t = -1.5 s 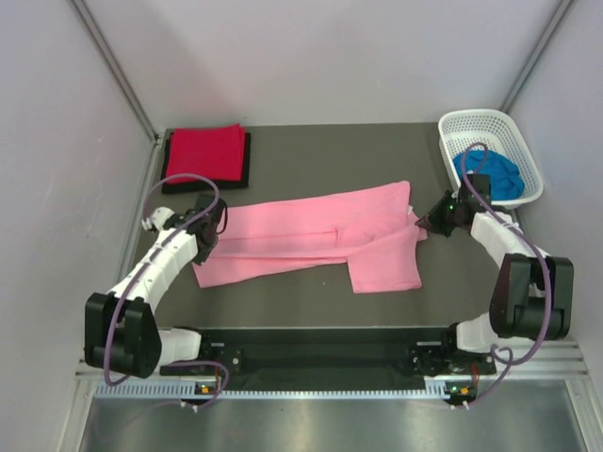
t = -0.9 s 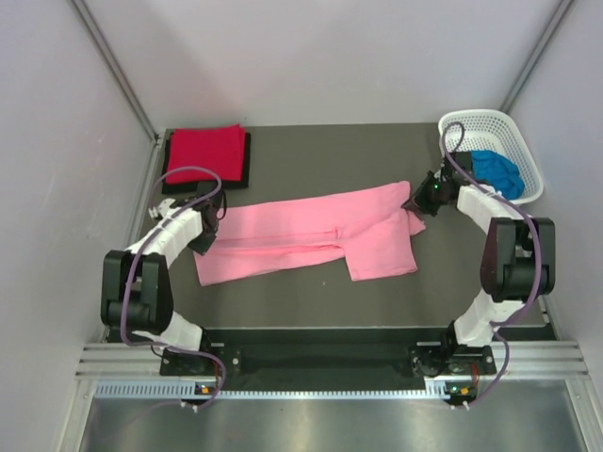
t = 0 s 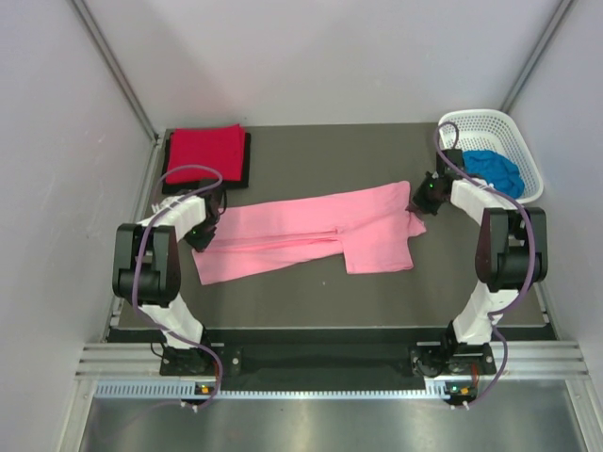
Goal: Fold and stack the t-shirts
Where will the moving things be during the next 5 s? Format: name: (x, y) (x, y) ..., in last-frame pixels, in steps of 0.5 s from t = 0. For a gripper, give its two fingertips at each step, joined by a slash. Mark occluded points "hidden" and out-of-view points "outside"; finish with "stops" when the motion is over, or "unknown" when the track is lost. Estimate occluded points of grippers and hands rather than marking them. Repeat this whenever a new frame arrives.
robot's left gripper: (197, 250)/(197, 250) (198, 249)/(198, 249) (199, 242)/(201, 239) (208, 230)/(215, 225) (243, 234)/(252, 229) (247, 244)/(256, 239) (246, 243)/(255, 239) (255, 239)/(263, 234) (258, 235)/(266, 231) (254, 238)/(261, 234) (260, 233)/(268, 229)
robot's right gripper: (408, 209)/(408, 209) (410, 210)/(410, 210) (412, 214)/(412, 214) (414, 210)/(424, 218) (405, 255)/(416, 264) (404, 261)/(414, 271) (406, 253)/(406, 253) (391, 191)/(391, 191) (374, 167)/(374, 167) (371, 171)/(373, 173) (376, 193)/(383, 198)

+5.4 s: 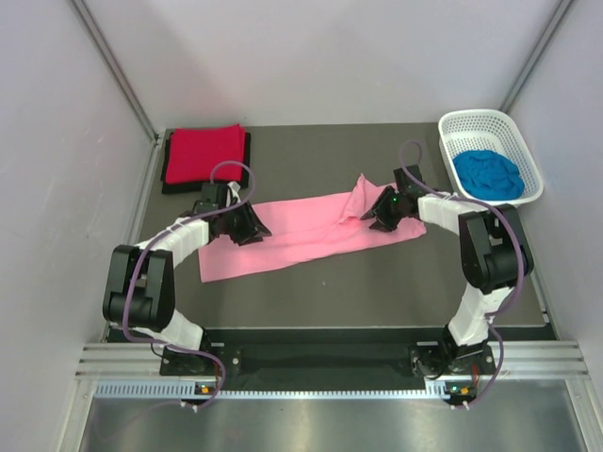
robot's left gripper: (263, 238)/(270, 233) (263, 238)/(270, 234) (264, 239)/(271, 234) (266, 240)/(272, 237) (266, 240)/(272, 237) (265, 240)/(271, 236) (265, 240)/(271, 236) (265, 240)/(271, 236) (265, 239)/(271, 235) (270, 233)/(276, 229) (329, 219)/(334, 217)
robot's right gripper: (362, 219)/(369, 226) (362, 214)/(366, 219) (369, 218)/(377, 220) (366, 219)/(375, 213) (363, 220)/(370, 213) (357, 220)/(363, 213) (360, 215)/(360, 215) (347, 214)/(347, 214) (354, 232)/(355, 232) (355, 207)/(361, 204) (391, 185)/(400, 186)

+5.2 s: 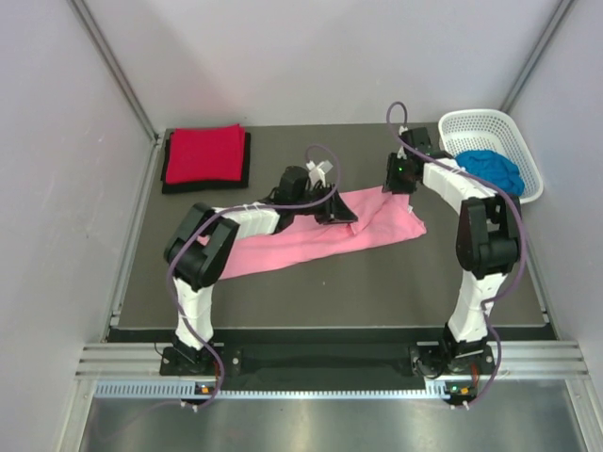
robot's left gripper: (353, 220)/(357, 218) (354, 218)/(359, 217) (346, 220)/(350, 220) (344, 220)/(348, 219) (341, 220)/(346, 219) (339, 220)/(343, 220) (337, 221)/(341, 220) (336, 221)/(341, 221) (339, 220)/(344, 219) (342, 224)/(347, 222) (339, 226)/(343, 225)
robot's right gripper: (384, 191)/(392, 192) (376, 184)/(384, 185) (384, 189)/(388, 191) (384, 191)/(388, 194) (381, 193)/(385, 196) (384, 187)/(387, 189) (384, 195)/(386, 196) (378, 201)/(380, 202) stops

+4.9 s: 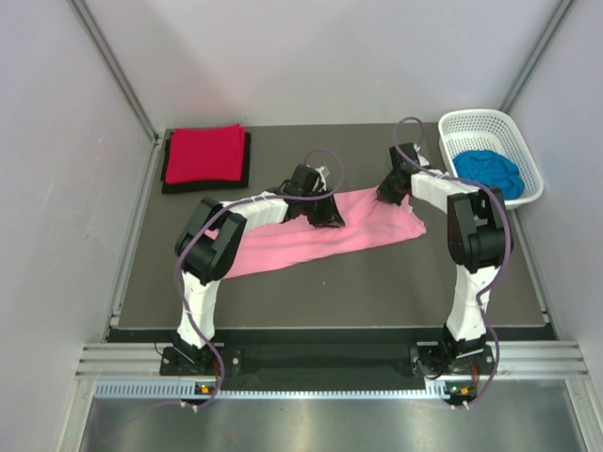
robot's left gripper: (339, 225)/(344, 224) (337, 227)/(342, 226) (336, 227)/(340, 226) (333, 228)/(338, 227) (342, 214)/(346, 213) (333, 221)/(338, 220) (329, 218)/(334, 217) (296, 235)/(301, 234) (289, 258)/(294, 257) (269, 265)/(275, 264) (263, 280)/(268, 278)
robot's right gripper: (379, 198)/(379, 198) (385, 202)/(385, 202) (390, 194)/(390, 194) (388, 196)/(391, 198) (379, 190)/(379, 191) (381, 193)/(381, 193) (385, 201)/(385, 201) (388, 202)/(390, 203) (399, 221)/(403, 222) (412, 231)/(415, 232) (422, 228)/(425, 229)

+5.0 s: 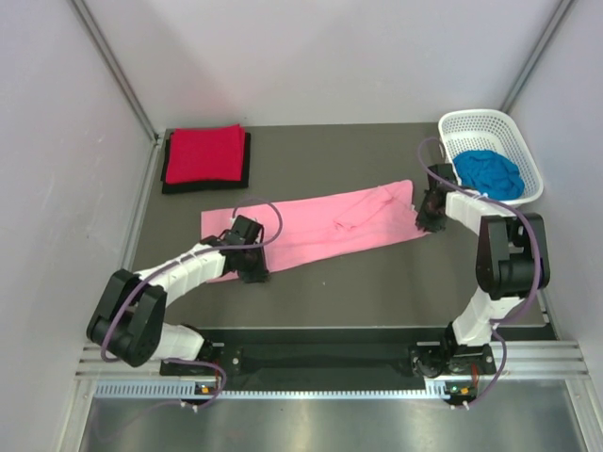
robot's left gripper: (264, 280)/(269, 278) (271, 242)/(277, 240) (262, 263)/(267, 262) (262, 241)/(268, 240) (257, 266)/(261, 265) (263, 245)/(268, 243) (245, 263)/(250, 261) (250, 242)/(254, 240) (248, 252)/(252, 250) stops
robot's right gripper: (422, 228)/(425, 229) (380, 225)/(380, 225) (360, 244)/(360, 244) (352, 232)/(352, 232) (342, 249)/(343, 249) (330, 244)/(331, 245) (329, 250)/(331, 251) (321, 225)/(325, 226) (324, 227)/(324, 227) (323, 220)/(326, 221) (315, 222)/(319, 219)

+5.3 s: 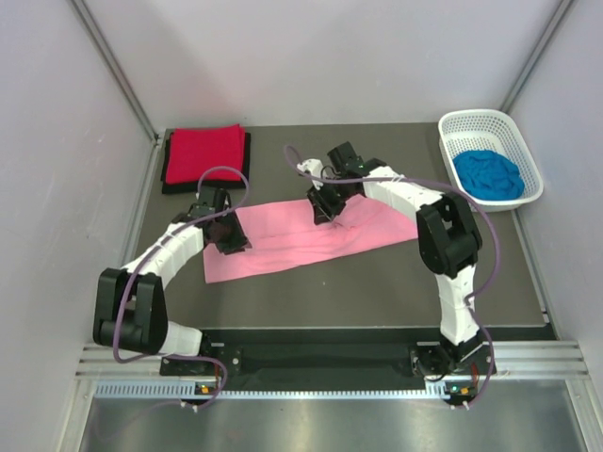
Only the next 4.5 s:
robot's left gripper: (245, 249)/(250, 246) (240, 266)/(244, 263) (235, 268)/(239, 265) stops
robot's right gripper: (315, 223)/(319, 217) (321, 235)/(324, 230) (319, 233)/(321, 228) (318, 231)/(319, 228) (316, 232)/(318, 228) (318, 230)/(318, 230) (316, 228)/(316, 228) (315, 229)/(317, 225) (313, 234)/(315, 228) (312, 234)/(314, 230)

